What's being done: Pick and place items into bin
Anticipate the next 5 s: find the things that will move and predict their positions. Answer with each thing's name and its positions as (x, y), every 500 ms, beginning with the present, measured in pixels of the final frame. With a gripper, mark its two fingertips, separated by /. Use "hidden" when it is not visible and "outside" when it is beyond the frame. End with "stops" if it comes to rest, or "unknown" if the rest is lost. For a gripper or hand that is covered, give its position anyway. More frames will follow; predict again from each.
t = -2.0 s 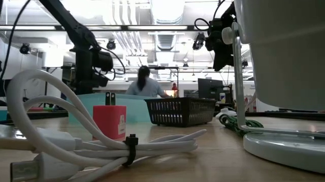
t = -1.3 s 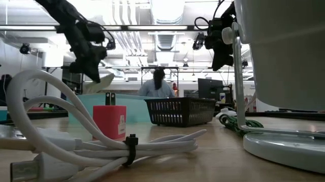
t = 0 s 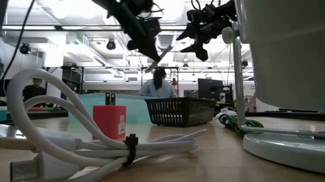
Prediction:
flat white box: (158, 59) (170, 56) (173, 54) (173, 55) (181, 49) (190, 44) (193, 51) (193, 66) (189, 78) (185, 85) (187, 90)
robot's left gripper: (158, 60)/(158, 60) (168, 58)/(168, 58) (172, 55)/(172, 55) (172, 55)/(172, 55) (172, 55)/(172, 55) (160, 37)/(163, 36) (156, 32)/(159, 31) stops
robot's right gripper: (176, 46)/(179, 56) (176, 47)/(179, 57) (177, 49)/(180, 58) (178, 52)/(180, 57) (178, 52)/(179, 53) (188, 47)/(188, 48) (204, 38)/(204, 39) (196, 61)/(196, 63) (193, 79)/(193, 81) (189, 89)/(189, 91) (186, 93)/(187, 95)

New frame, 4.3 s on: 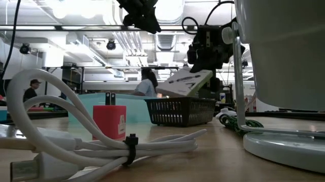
flat white box: (184, 83) (186, 88) (187, 91) (183, 87) hidden hidden hidden hidden hidden hidden hidden
robot's left gripper: (155, 33)/(159, 31) (155, 33)/(159, 31) (155, 33)/(159, 31) (155, 33)/(159, 31) (146, 34)/(150, 32) (120, 37)/(122, 33) (109, 40)/(107, 33) (83, 46)/(80, 31) (35, 53)/(19, 32) outside outside
robot's right gripper: (189, 82)/(189, 83) (187, 94)/(187, 95) (186, 89)/(187, 99) (180, 58)/(180, 74) (183, 37)/(181, 51) (194, 24)/(192, 34) (196, 25)/(198, 31) stops

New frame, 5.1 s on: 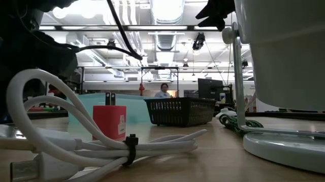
black bundled cable: hidden hidden (57, 80) (111, 62) (113, 74) hidden hidden hidden hidden hidden hidden
robot's left gripper: outside outside (64, 65)/(64, 65) (123, 62)/(123, 62) (117, 77)/(117, 77) (115, 78)/(125, 73) (153, 42)/(159, 28) (153, 43)/(159, 29) (149, 48)/(156, 34) (145, 52)/(152, 40) (145, 52)/(152, 40)
robot's right gripper: (196, 25)/(197, 32) (196, 25)/(197, 32) (196, 25)/(197, 32) (196, 26)/(197, 32) (196, 27)/(198, 33) (196, 27)/(198, 33) (201, 30)/(201, 36) (215, 23)/(205, 28) (228, 49)/(212, 55) (231, 63)/(212, 68) (230, 69)/(213, 72)

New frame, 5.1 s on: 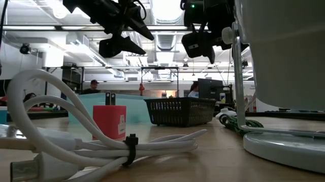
green braided cable: (240, 124) (240, 124) (240, 124) (238, 125) (225, 126) (210, 98) (192, 63) (182, 48) (179, 42) (175, 35) (175, 34)
black plastic basket: (181, 112) (181, 112) (181, 112) (180, 112) (175, 112) stops
robot's left gripper: (145, 52)/(152, 40) (145, 52)/(152, 40) (145, 52)/(152, 40) (145, 52)/(152, 40) (145, 52)/(152, 40) (145, 53)/(152, 40) (150, 47)/(156, 33) (161, 32)/(166, 14) (156, 43)/(164, 25) (158, 42)/(166, 25) (166, 38)/(171, 28)
robot's right gripper: (229, 70)/(211, 73) (240, 87)/(216, 88) (234, 111)/(211, 108) (238, 132)/(217, 128) (227, 138)/(219, 136) (219, 120)/(219, 120) (201, 68)/(201, 68) (200, 66)/(200, 66) (196, 59)/(196, 58) (191, 52)/(191, 51) (191, 51)/(191, 51)

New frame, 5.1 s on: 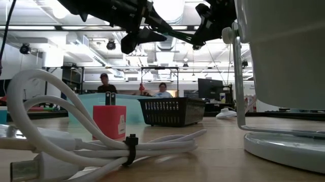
green braided cable: (175, 34) (176, 30) (166, 26) (140, 30) (132, 55) (117, 86) hidden hidden hidden hidden hidden
robot's left gripper: (167, 38)/(171, 30) (171, 27)/(171, 25) (164, 20)/(165, 18) (135, 29)/(136, 28) (120, 46)/(121, 45) (119, 51)/(124, 47) (150, 17)/(153, 5) outside outside (105, 55)/(138, 18) (59, 102)/(92, 66)
robot's right gripper: (191, 51)/(191, 51) (191, 51)/(190, 50) (193, 48)/(190, 45) (197, 50)/(195, 46) (197, 50)/(195, 47) (197, 50)/(195, 47) (199, 51)/(197, 47) (201, 50)/(201, 47) stops

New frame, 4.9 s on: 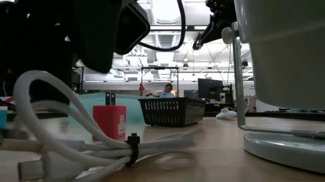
white bundled USB cable: (95, 134) (85, 140) (76, 146) (89, 120) (109, 86) (129, 52) (128, 58) (121, 74) (114, 90) hidden hidden
robot's left gripper: (62, 98)/(95, 61) (49, 120)/(80, 89) (5, 140)/(27, 119) (6, 79)/(7, 79) outside (126, 39)/(126, 39) (132, 62)/(132, 62) (115, 83)/(115, 83) (103, 93)/(103, 93) (100, 94)/(106, 94) (108, 88)/(115, 86)

